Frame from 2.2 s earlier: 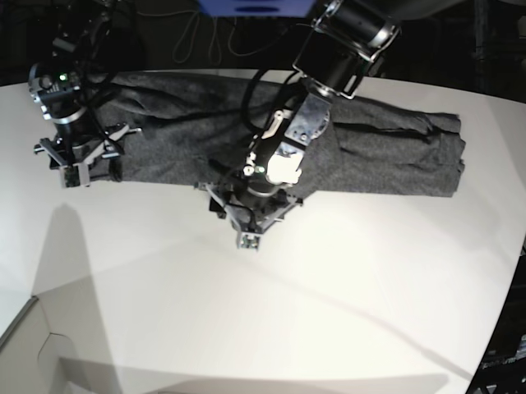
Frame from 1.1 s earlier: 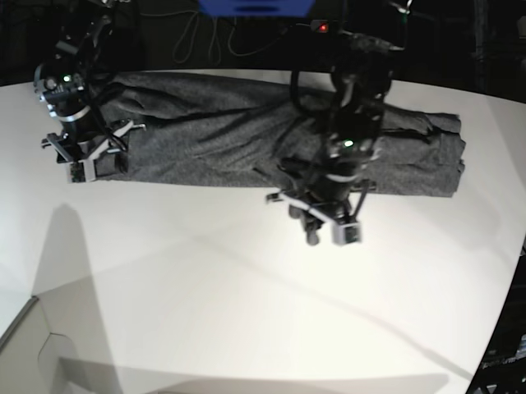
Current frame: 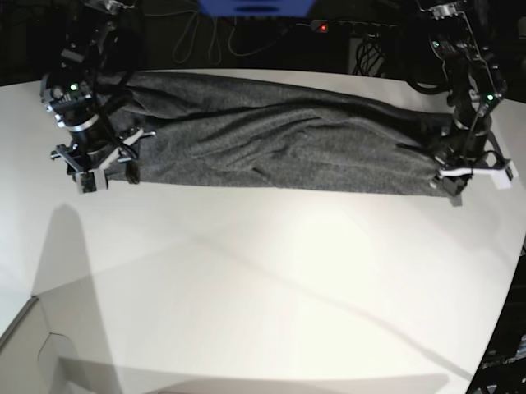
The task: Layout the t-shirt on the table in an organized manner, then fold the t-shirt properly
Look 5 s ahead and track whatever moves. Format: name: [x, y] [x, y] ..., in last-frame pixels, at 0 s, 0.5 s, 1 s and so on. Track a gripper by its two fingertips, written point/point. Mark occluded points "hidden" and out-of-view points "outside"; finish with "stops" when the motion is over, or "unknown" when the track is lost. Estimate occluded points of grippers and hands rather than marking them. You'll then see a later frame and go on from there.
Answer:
robot's left gripper: [452, 194]/[451, 195] [470, 172]/[469, 173] [462, 163]/[461, 165] [476, 159]/[459, 178] [476, 150]/[461, 169] [471, 155]/[458, 173] [469, 167]/[463, 174] [460, 162]/[460, 163] [470, 180]/[470, 180] [456, 182]/[456, 182] [474, 179]/[457, 200]

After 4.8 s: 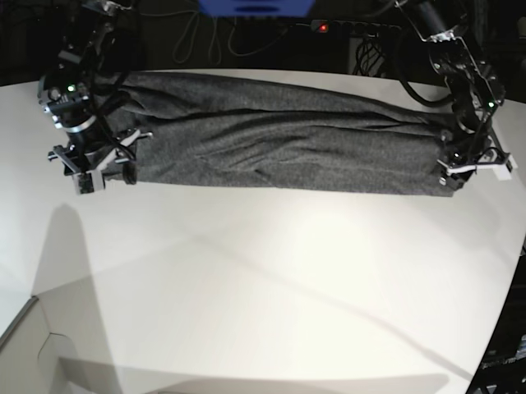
dark grey t-shirt: [266, 138] [266, 138] [266, 138] [266, 138] [266, 138] [265, 138] [272, 140] [279, 141] [292, 159] [299, 181] [306, 189]
robot's left gripper: [461, 177]/[453, 188] [481, 177]/[460, 201] [482, 173]/[455, 190] [461, 164]/[433, 179] [449, 165]/[430, 171] [435, 171]/[430, 172] [455, 178]/[450, 179] [475, 176]/[471, 179] [484, 207]/[480, 209] [492, 224]/[488, 227] [505, 221]/[502, 224]
robot's right gripper: [134, 179]/[107, 184] [131, 180]/[105, 185] [126, 178]/[99, 182] [124, 178]/[98, 181] [123, 174]/[97, 178] [123, 175]/[97, 178] [132, 156]/[107, 159] [142, 149]/[118, 151] [139, 192]/[117, 193] [126, 212]/[104, 212] [118, 216]/[96, 217]

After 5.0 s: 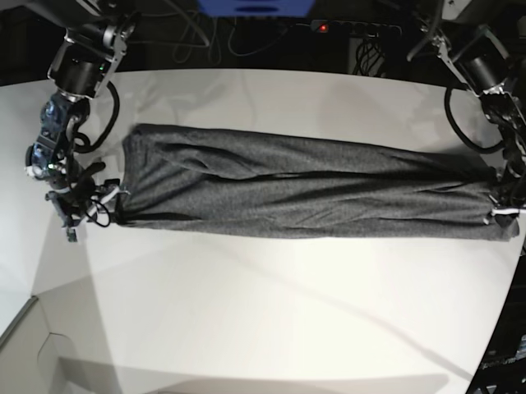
dark grey t-shirt: [306, 189] [301, 184] [298, 183] [287, 183] [275, 182] [265, 181] stops
robot's left gripper: [505, 221]/[502, 224] [501, 219]/[497, 222] [497, 219]/[494, 222] [495, 234]/[491, 237] [365, 246]/[358, 246] [302, 232]/[296, 229] [294, 219]/[288, 216] [274, 215]/[268, 211] [284, 243]/[252, 226] [307, 209]/[301, 207] [267, 210]/[262, 207]
robot's right gripper: [118, 216]/[96, 217] [117, 208]/[94, 210] [142, 201]/[118, 207] [101, 205]/[77, 205] [90, 203]/[66, 203] [88, 203]/[65, 204] [89, 200]/[65, 201] [87, 201]/[62, 202] [87, 197]/[63, 197] [87, 196]/[63, 197] [83, 193]/[58, 193]

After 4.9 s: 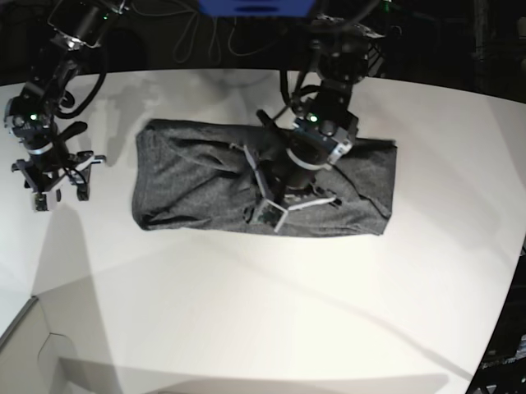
dark grey t-shirt: [261, 181] [261, 181] [261, 181] [261, 181] [261, 181] [261, 181] [263, 181] [264, 180] [278, 181] [305, 184] [321, 182]
robot's left gripper: [263, 200]/[258, 197] [378, 204]/[373, 204] [420, 196]/[415, 196] [430, 195]/[425, 195] [435, 194]/[430, 194] [434, 194]/[429, 194] [434, 194]/[429, 194] [437, 194]/[432, 194] [431, 191]/[431, 191] [395, 197]/[395, 197] [384, 184]/[384, 184]
robot's right gripper: [86, 195]/[62, 196] [113, 185]/[78, 184] [172, 174]/[136, 179] [175, 167]/[140, 172] [174, 170]/[140, 173] [182, 177]/[149, 179] [183, 180]/[153, 181] [169, 179]/[167, 179] [191, 190]/[189, 191] [271, 201]/[269, 203] [352, 199]/[350, 201]

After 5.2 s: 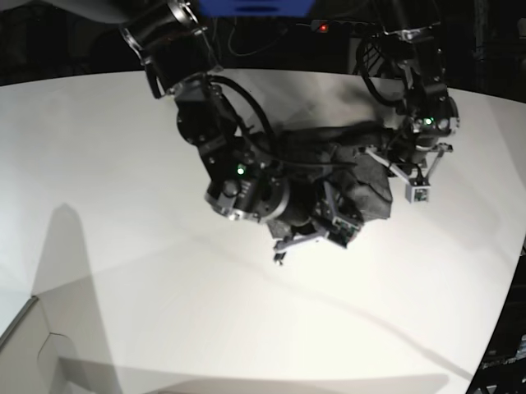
dark grey t-shirt: [322, 180] [319, 185] [317, 185] [316, 185] [316, 185] [318, 181] [323, 175] [328, 168] [332, 167] [338, 168] [342, 168]
robot's left gripper: [386, 172]/[386, 172] [373, 167]/[372, 167] [376, 167]/[376, 167] [406, 175]/[406, 175] [433, 174]/[432, 174] [433, 173]/[433, 173] [412, 166]/[412, 166] [394, 170]/[394, 170] [423, 169]/[422, 169] [418, 190]/[418, 190] [407, 177]/[407, 177]
robot's right gripper: [351, 213]/[350, 215] [378, 227]/[377, 229] [376, 225]/[375, 227] [319, 191]/[299, 216] [314, 160]/[295, 182] [305, 167]/[301, 172] [329, 175]/[327, 178] [370, 138]/[368, 141] [367, 163]/[366, 166] [380, 178]/[379, 182] [357, 209]/[355, 212]

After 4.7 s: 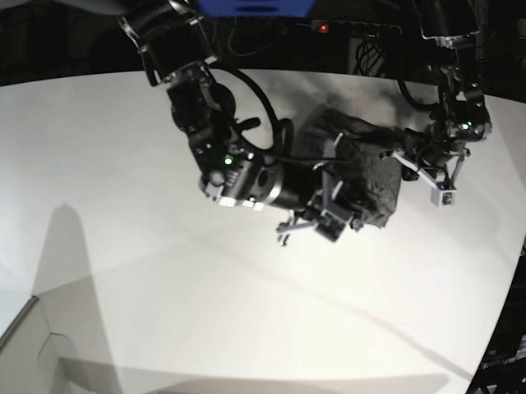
dark grey t-shirt: [341, 168] [343, 168] [343, 168] [332, 168] [321, 167] [324, 167] [320, 165] stops
robot's left gripper: [403, 177]/[403, 177] [409, 176]/[409, 175] [404, 186]/[404, 186] [384, 180]/[384, 180] [377, 162]/[377, 162] [377, 160]/[377, 160] [379, 160]/[379, 160] [389, 151]/[389, 151] [401, 174]/[393, 172] [370, 184]/[344, 177] [360, 177]/[339, 172]
robot's right gripper: [368, 199]/[366, 201] [357, 209]/[355, 212] [343, 213]/[341, 216] [376, 198]/[374, 201] [372, 188]/[371, 191] [382, 148]/[380, 151] [394, 154]/[385, 174] [355, 185]/[343, 203] [307, 208]/[292, 223] [290, 199]/[275, 213] [290, 197]/[275, 211]

